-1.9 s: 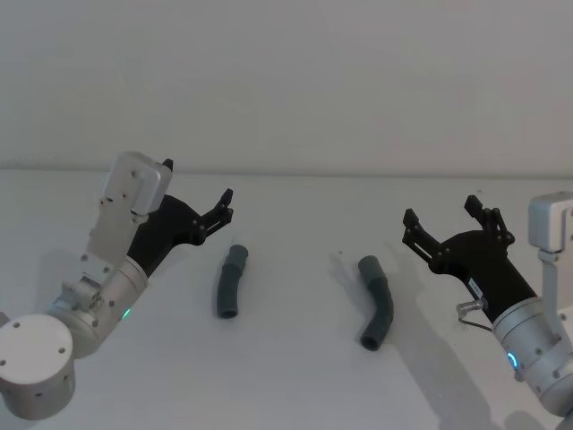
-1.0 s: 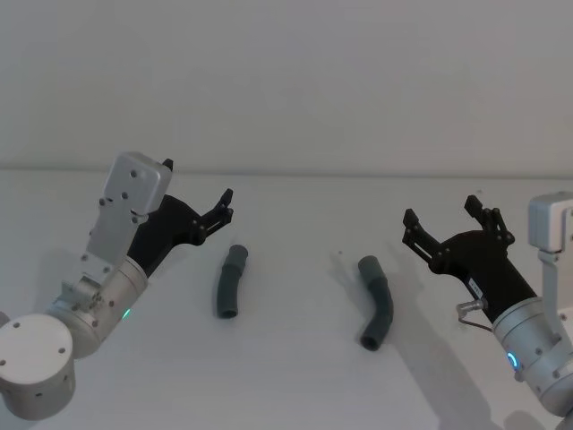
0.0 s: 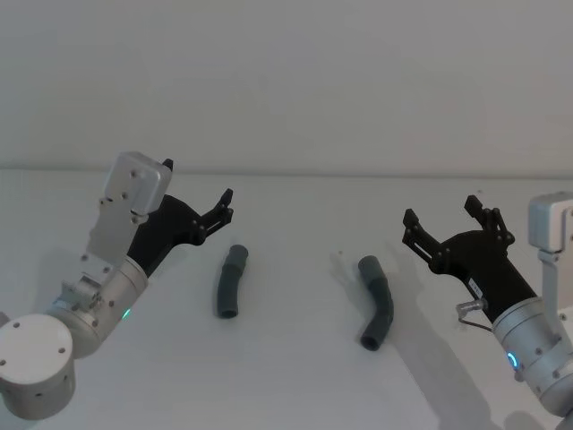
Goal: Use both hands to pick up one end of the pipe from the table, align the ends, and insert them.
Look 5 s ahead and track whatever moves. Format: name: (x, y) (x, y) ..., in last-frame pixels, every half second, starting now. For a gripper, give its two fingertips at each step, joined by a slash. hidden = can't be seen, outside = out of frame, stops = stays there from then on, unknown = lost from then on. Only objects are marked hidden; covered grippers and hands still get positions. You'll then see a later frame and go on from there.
robot's left gripper: (172, 163)/(228, 194) (172, 163)/(228, 194) (178, 177)/(233, 208) (182, 208)/(237, 235) (188, 223)/(242, 247) (199, 235)/(252, 260) (206, 247)/(257, 270) (211, 255)/(262, 278) (216, 261)/(266, 285) (218, 264)/(268, 287) (220, 265)/(266, 286)

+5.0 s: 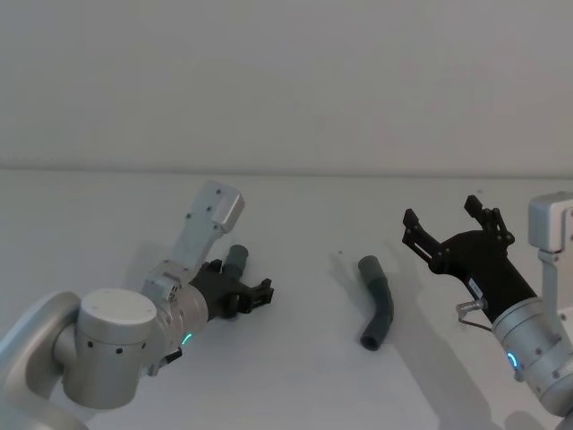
robot's left gripper: (220, 265)/(266, 286) (231, 270)/(255, 281) stops
robot's right gripper: (409, 211)/(469, 196) (409, 211)/(469, 196) (409, 211)/(469, 196) (401, 225)/(460, 208) (379, 262)/(435, 239) (375, 276)/(429, 252) (379, 283)/(431, 260) (376, 294)/(426, 272) (371, 297)/(421, 275) (361, 299)/(409, 277) (355, 301)/(403, 278)

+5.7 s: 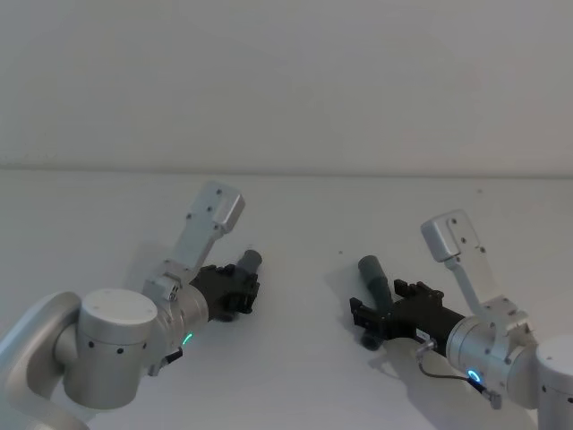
gray hose with white connector: (240, 282) (240, 282) (240, 282) (240, 282) (240, 282) (241, 279) (246, 264) (256, 250) (264, 251) (269, 256) (274, 261)
bent gray corrugated hose: (378, 302) (375, 304) (375, 307) (376, 303) (380, 280) (392, 258) (409, 254) (418, 264) (419, 275) (415, 286) (411, 298)
robot's left gripper: (234, 272)/(252, 279) (234, 272)/(252, 279) (234, 272)/(252, 279) (234, 272)/(252, 279) (234, 272)/(252, 279) (235, 271)/(252, 279) (242, 255)/(259, 265) (253, 238)/(268, 251) (267, 247)/(278, 264) (270, 253)/(279, 272) (272, 255)/(279, 275)
robot's right gripper: (352, 301)/(396, 281) (363, 297)/(383, 288) (369, 295)/(378, 291) (369, 295)/(377, 292) (370, 275)/(378, 270) (384, 245)/(392, 238) (402, 245)/(408, 237) (414, 263)/(418, 252) (414, 266)/(418, 255) (409, 281)/(412, 269) (404, 297)/(407, 284)

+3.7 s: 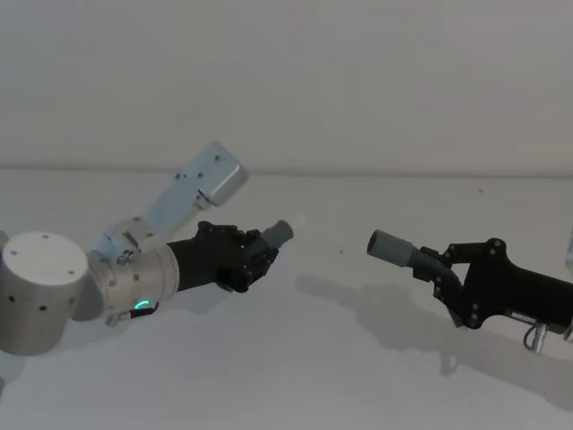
gray hose with white connector: (261, 247) (266, 253) (271, 258) (275, 266) (278, 283) (278, 285) (277, 285) (275, 283) (274, 282) (271, 285) (270, 288)
bent gray corrugated hose: (421, 268) (417, 279) (413, 291) (410, 300) (408, 300) (408, 296) (407, 292) (406, 288) (404, 287) (395, 289) (390, 292)
robot's left gripper: (259, 239)/(273, 254) (270, 251)/(280, 269) (271, 253)/(279, 272) (274, 260)/(281, 279) (276, 277)/(282, 297) (276, 281)/(281, 300) (276, 280)/(280, 299) (274, 279)/(278, 297) (272, 278)/(277, 296) (269, 281)/(274, 299) (269, 284)/(273, 302)
robot's right gripper: (415, 264)/(419, 253) (412, 270)/(416, 258) (406, 290)/(409, 277) (404, 298)/(406, 286) (403, 298)/(405, 285) (402, 293)/(404, 281) (401, 289)/(403, 277) (401, 284)/(403, 272) (398, 284)/(400, 272) (390, 288)/(392, 275) (385, 289)/(387, 277)

